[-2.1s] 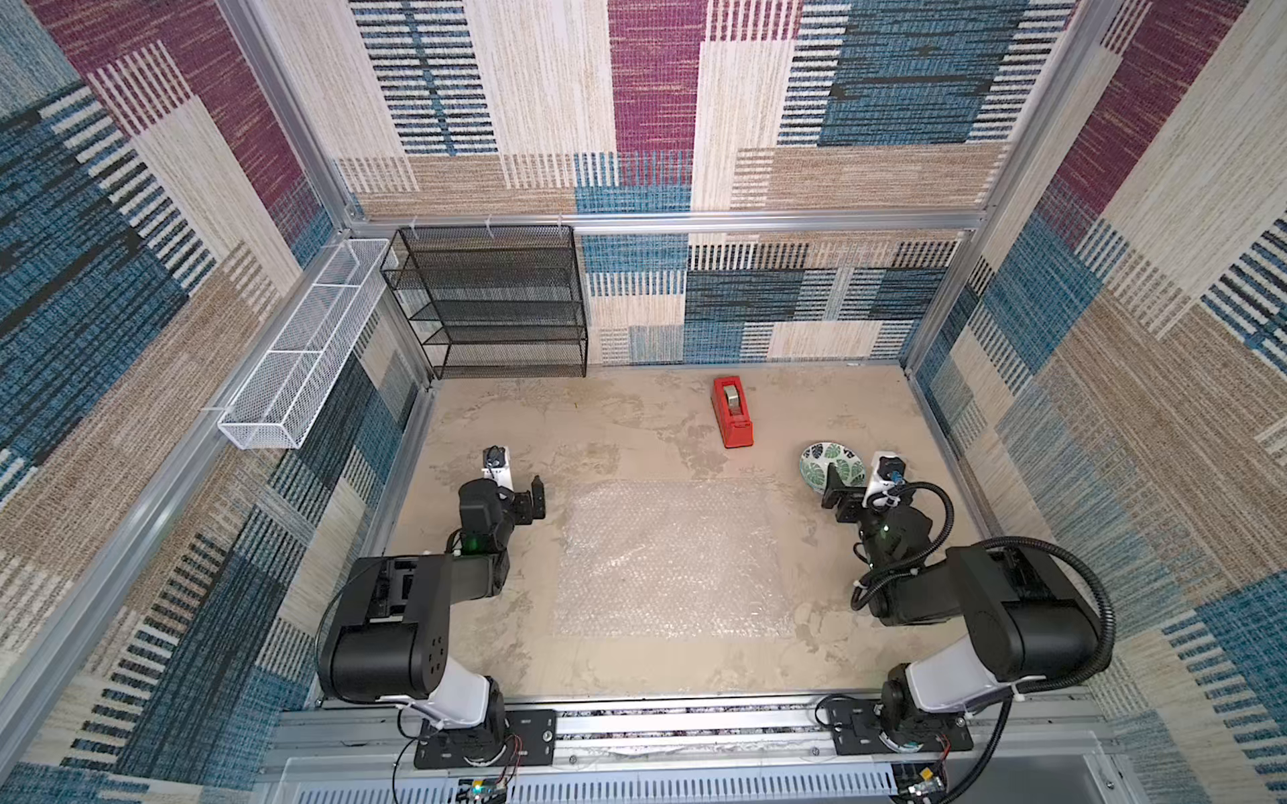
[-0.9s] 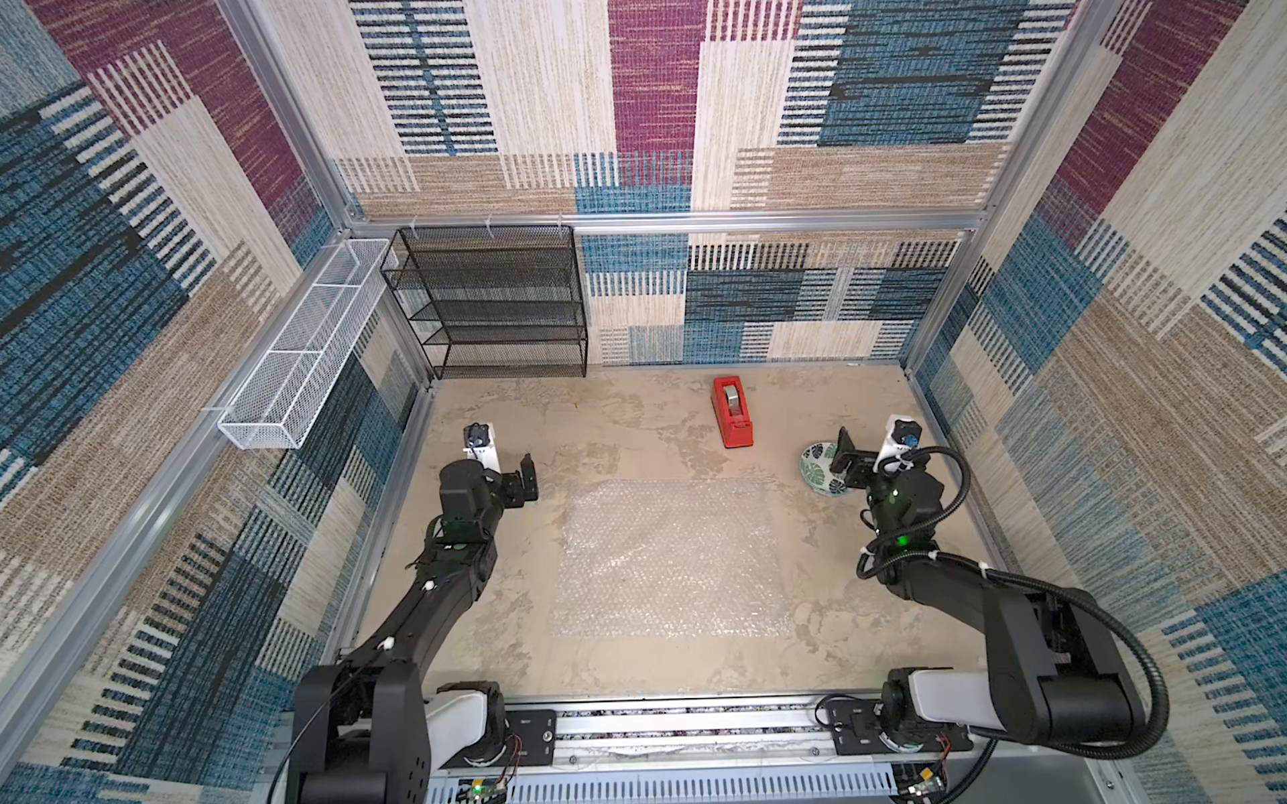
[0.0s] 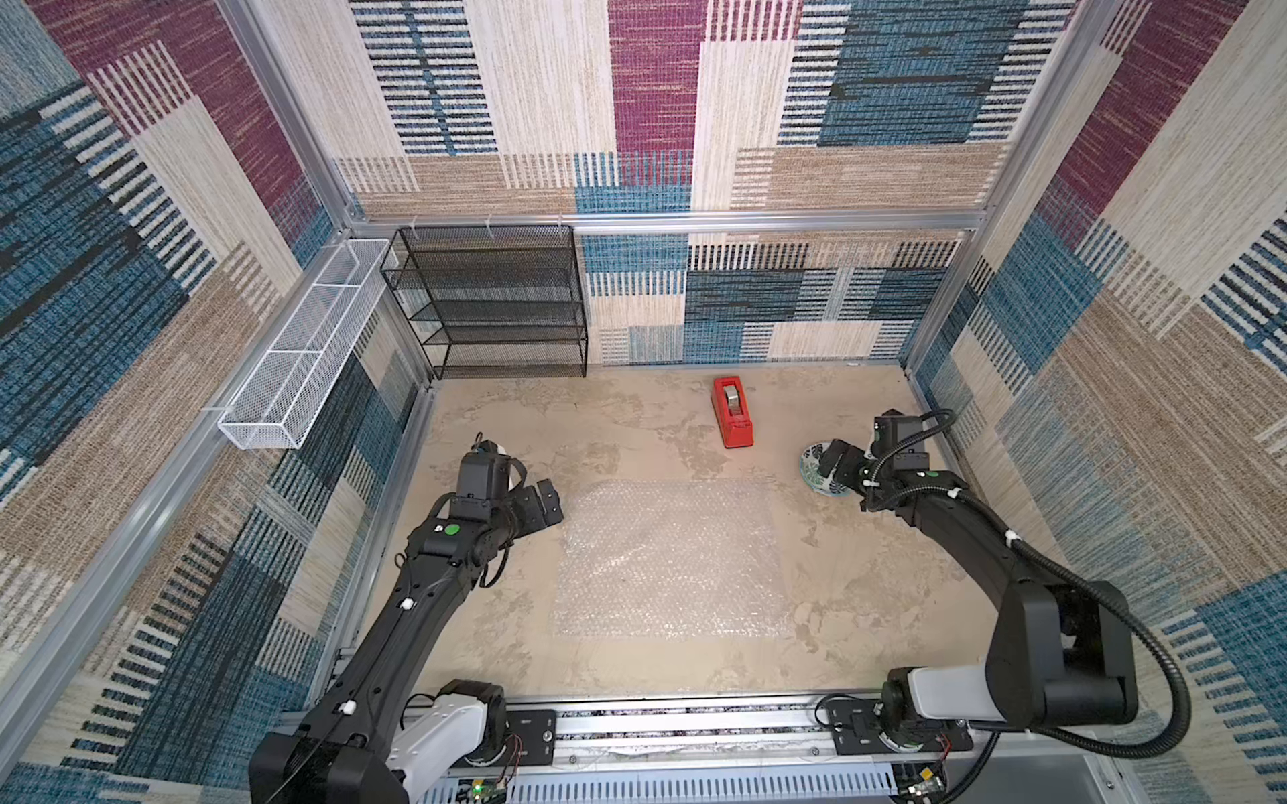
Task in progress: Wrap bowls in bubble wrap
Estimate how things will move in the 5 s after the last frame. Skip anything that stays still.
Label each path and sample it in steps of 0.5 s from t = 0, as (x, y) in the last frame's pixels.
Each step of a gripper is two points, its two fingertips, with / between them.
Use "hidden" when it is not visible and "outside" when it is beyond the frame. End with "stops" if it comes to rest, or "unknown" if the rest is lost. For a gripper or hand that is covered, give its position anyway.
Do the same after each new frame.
leaf-patterned bowl: (831, 468) (828, 467) (825, 466) (818, 466) (804, 464) (758, 474) (682, 517) (667, 537) (666, 546) stops
robot's left gripper: (506, 517)/(556, 498) (509, 518)/(560, 500) (506, 517)/(557, 498) (498, 513)/(550, 493) (488, 514)/(540, 492) (504, 516)/(555, 494) (512, 524)/(561, 501) (514, 529)/(564, 507) (520, 531)/(568, 508) (531, 533)/(578, 511) (563, 535)/(613, 523)
robot's right gripper: (823, 457)/(867, 480) (827, 470)/(860, 490) (830, 476)/(851, 489) (832, 484)/(841, 489) (832, 472)/(833, 473) (776, 475)/(778, 476) (697, 527)/(699, 528) (686, 543)/(689, 544) (681, 550)/(698, 553) (676, 526)/(722, 537) (749, 575)/(794, 601)

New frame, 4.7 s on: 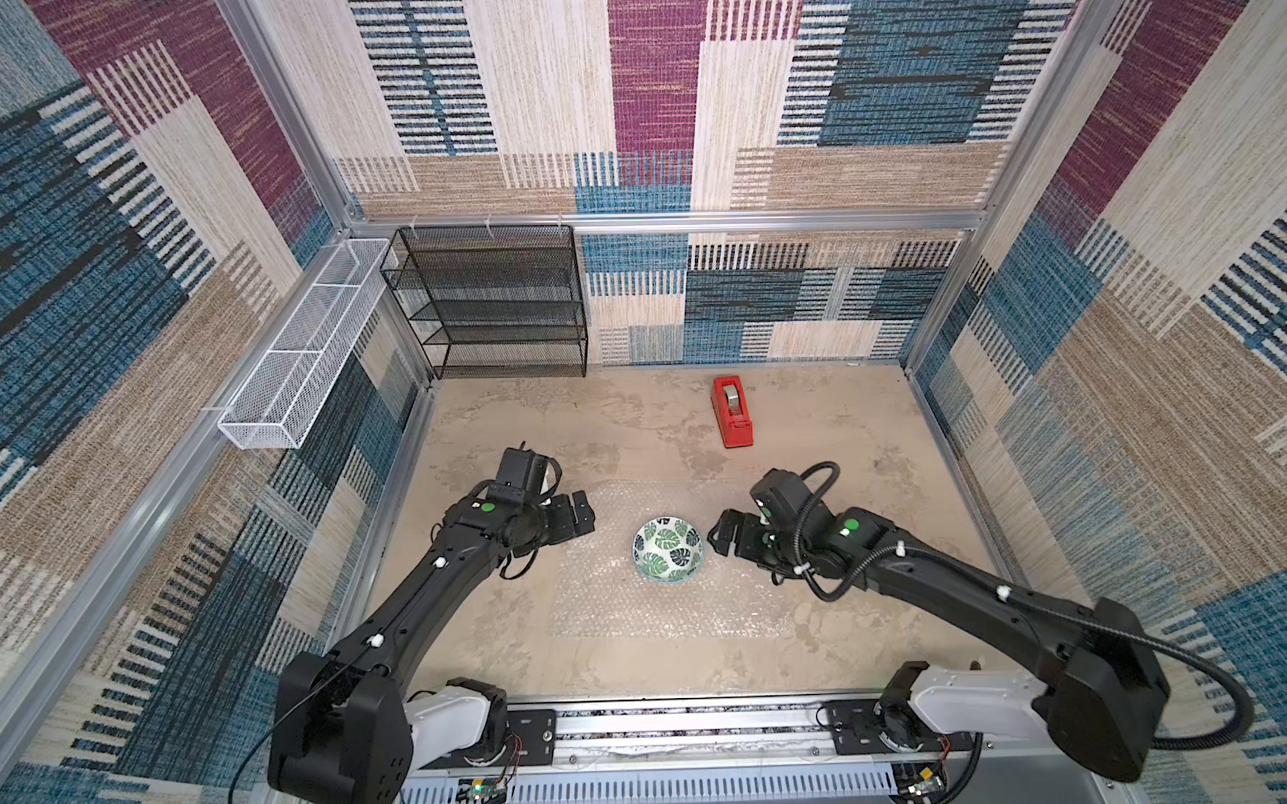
clear bubble wrap sheet: (672, 561) (672, 561) (672, 561) (672, 561) (669, 560) (664, 559) (644, 559) (631, 563) stops
robot's left gripper: (545, 534)/(593, 517) (560, 539)/(611, 526) (559, 542)/(611, 529) (557, 545)/(608, 532) (559, 546)/(609, 535) (566, 547)/(613, 537) (592, 541)/(632, 536) (603, 540)/(647, 537) (615, 542)/(653, 542) stops
robot's right gripper: (710, 538)/(756, 555) (769, 604)/(807, 631) (761, 613)/(789, 635) (771, 621)/(782, 629) (771, 612)/(772, 612) (740, 575)/(741, 575) (686, 527)/(686, 527) (655, 521)/(655, 521) (649, 525)/(649, 525) stops

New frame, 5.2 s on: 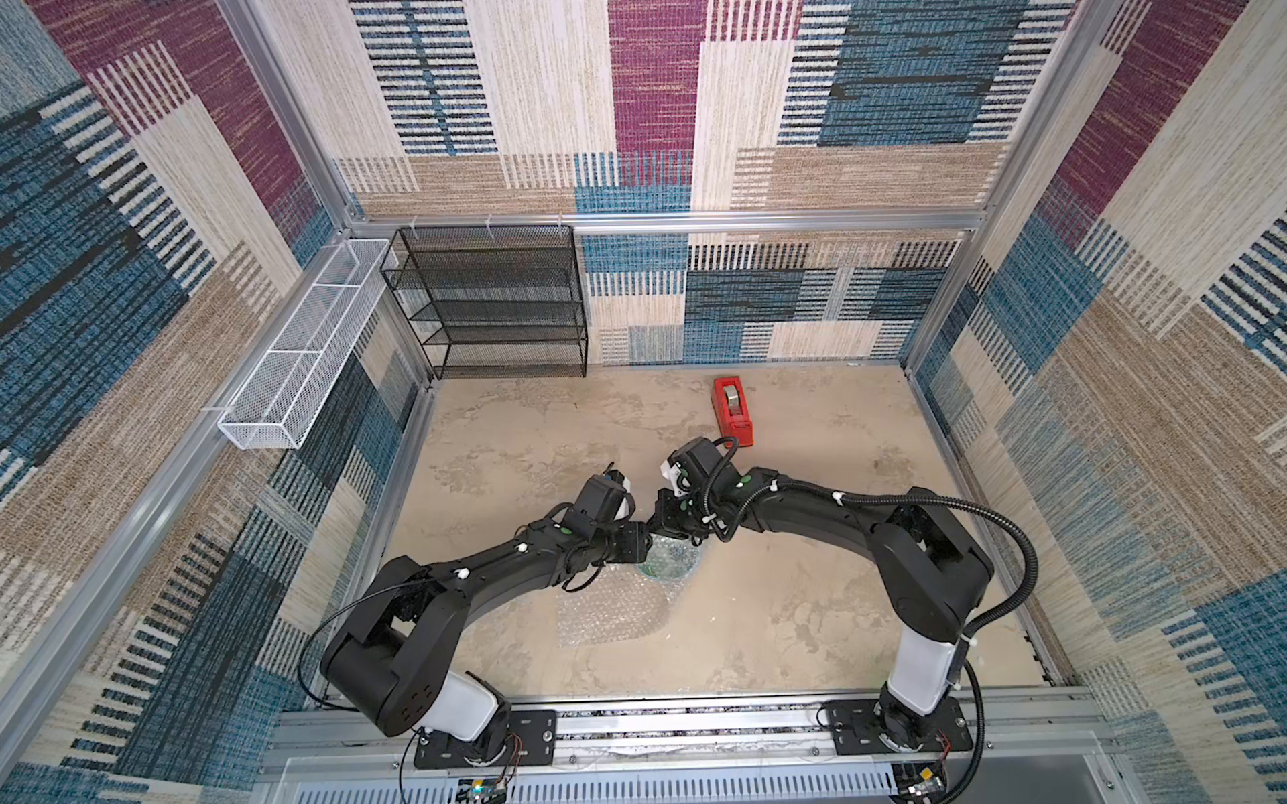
clear bubble wrap sheet: (627, 565) (623, 561) (621, 559) (627, 557) stops
robot's right gripper: (646, 529)/(646, 529) (642, 528)/(648, 530) (638, 522)/(659, 528) (682, 508)/(703, 516) (738, 492)/(758, 506) (725, 466)/(742, 481) (726, 460)/(739, 475) (727, 460)/(733, 467) (732, 462)/(733, 462) (720, 467)/(720, 467) (698, 493)/(698, 493)

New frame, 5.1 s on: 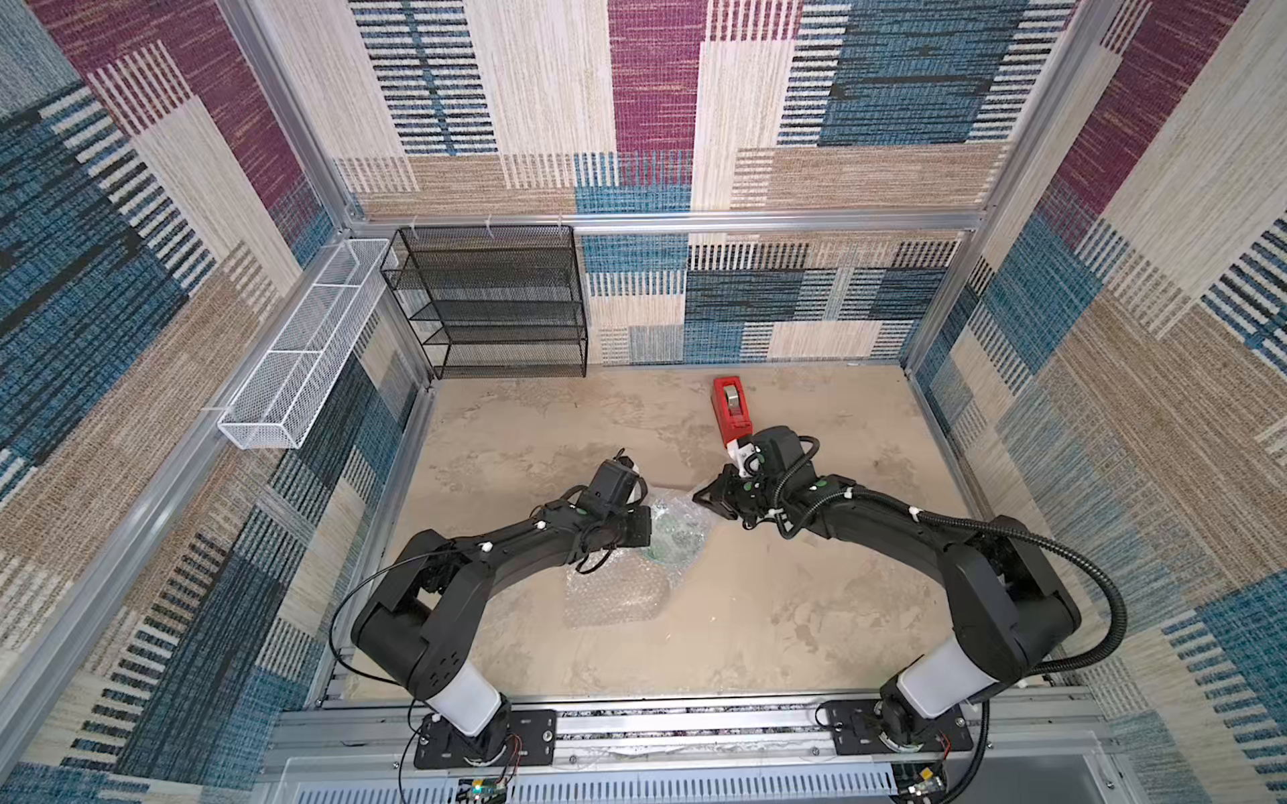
robot's left gripper: (642, 529)/(645, 529) (643, 529)/(646, 529) (641, 529)/(644, 529) (638, 530)/(641, 530) (618, 530)/(635, 530) (540, 524)/(574, 513) (522, 540)/(553, 522) (540, 515)/(569, 498) (554, 508)/(565, 502) (559, 507)/(560, 506) (571, 504)/(572, 503)
robot's right gripper: (693, 499)/(693, 499) (675, 528)/(675, 528) (666, 529)/(675, 537) (658, 530)/(667, 537) (658, 530)/(668, 535) (658, 530)/(669, 535) (657, 529)/(667, 535) (657, 530)/(668, 535) (658, 530)/(669, 535) (654, 529)/(667, 534) (647, 525)/(668, 533)

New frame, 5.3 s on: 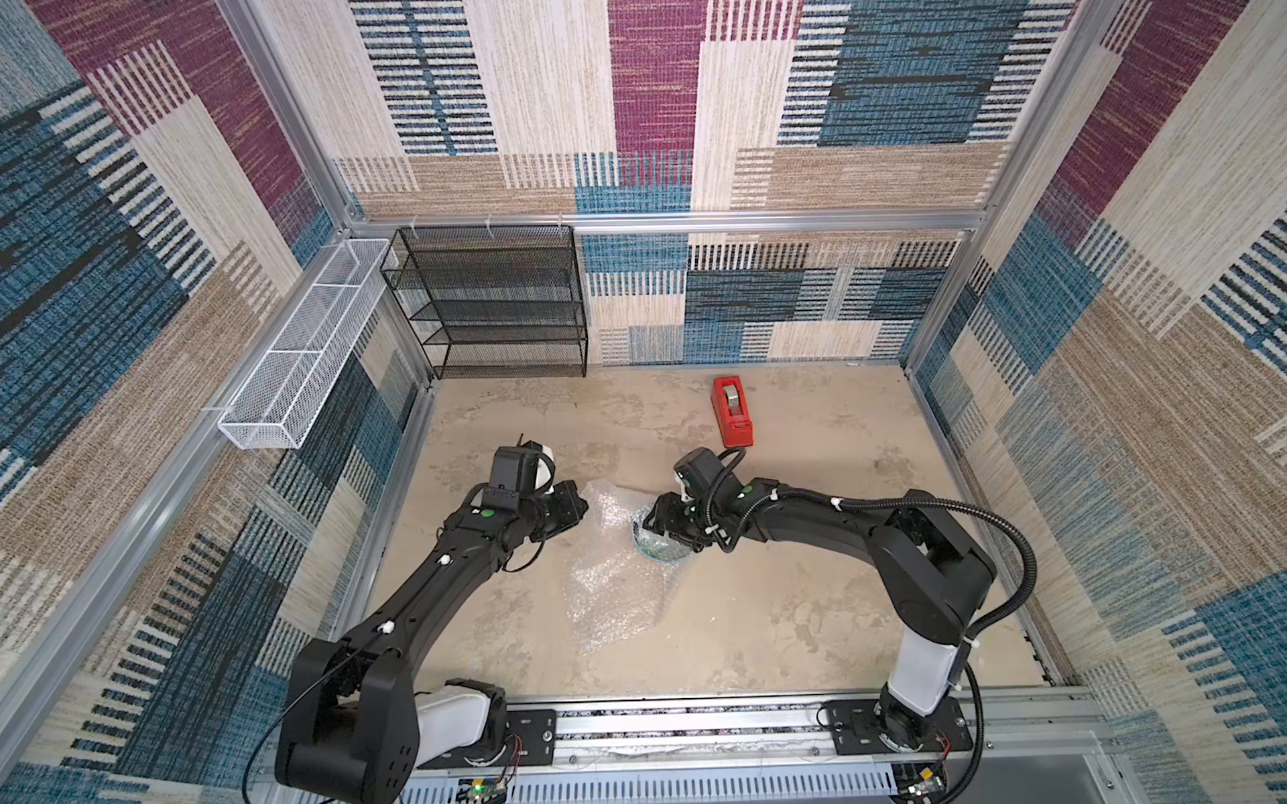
clear bubble wrap sheet: (623, 557) (630, 562) (633, 568) (635, 570) (638, 572) (641, 571) (650, 565) (654, 561) stops
robot's left gripper: (585, 506)/(586, 506) (607, 509)/(608, 509) (628, 523)/(629, 523) (644, 538)/(645, 537) (659, 543)/(660, 543) (667, 541)/(668, 541) (675, 538)/(676, 538) (683, 533)/(684, 533) stops
robot's right gripper: (645, 524)/(668, 533) (639, 521)/(664, 532) (635, 521)/(659, 536) (637, 524)/(659, 539) (633, 520)/(653, 537) (631, 514)/(651, 531) (649, 508)/(674, 525) (669, 499)/(697, 513) (677, 496)/(703, 508) (709, 503)/(736, 517) (711, 510)/(735, 526)

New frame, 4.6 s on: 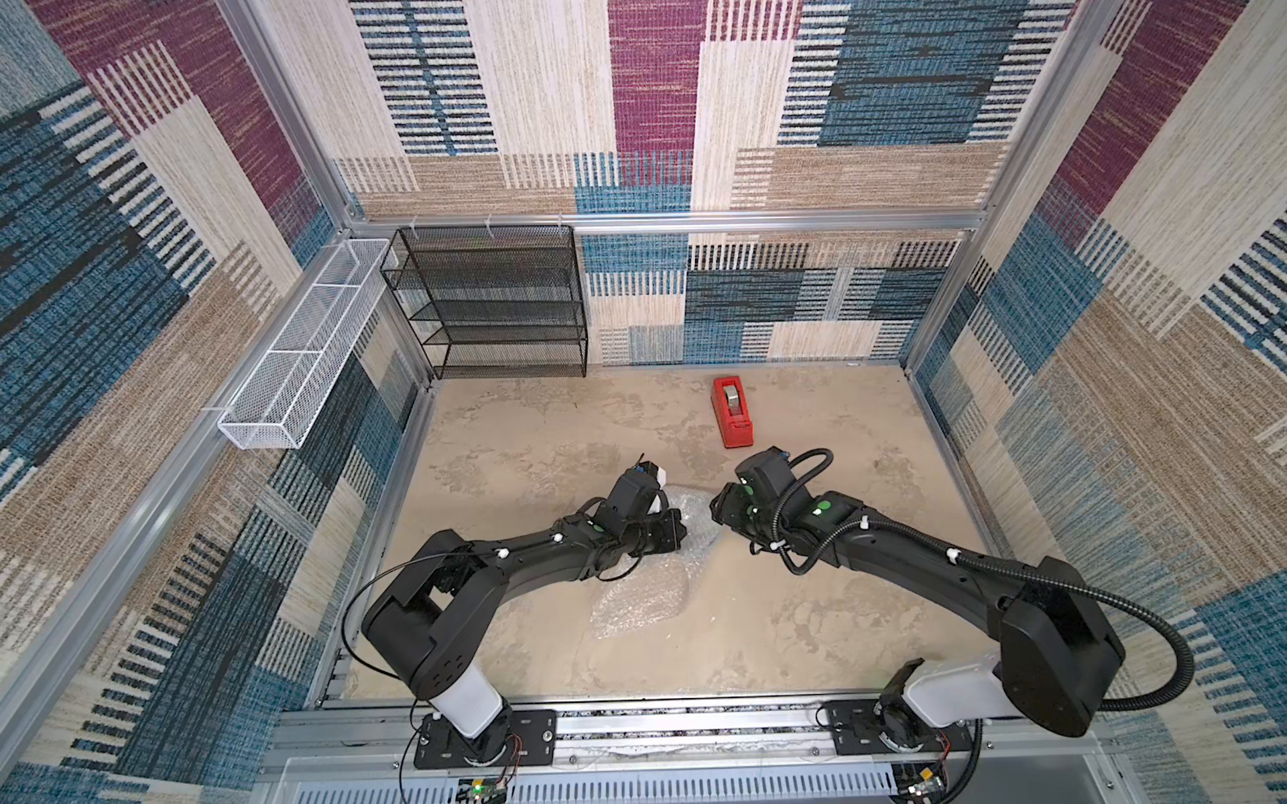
robot's left gripper: (685, 532)/(686, 532) (691, 528)/(692, 528) (693, 525)/(694, 525) (693, 525)/(693, 525) (693, 525)/(694, 525) (695, 523)/(696, 522) (701, 515)/(702, 515) stops
robot's right gripper: (713, 504)/(740, 518) (707, 513)/(730, 528) (702, 520)/(717, 529) (705, 525)/(724, 535) (704, 528)/(723, 538) (695, 526)/(715, 540) (692, 531)/(711, 544) (689, 532)/(707, 545) (689, 533)/(708, 546) (687, 534)/(705, 547) (687, 532)/(696, 539)

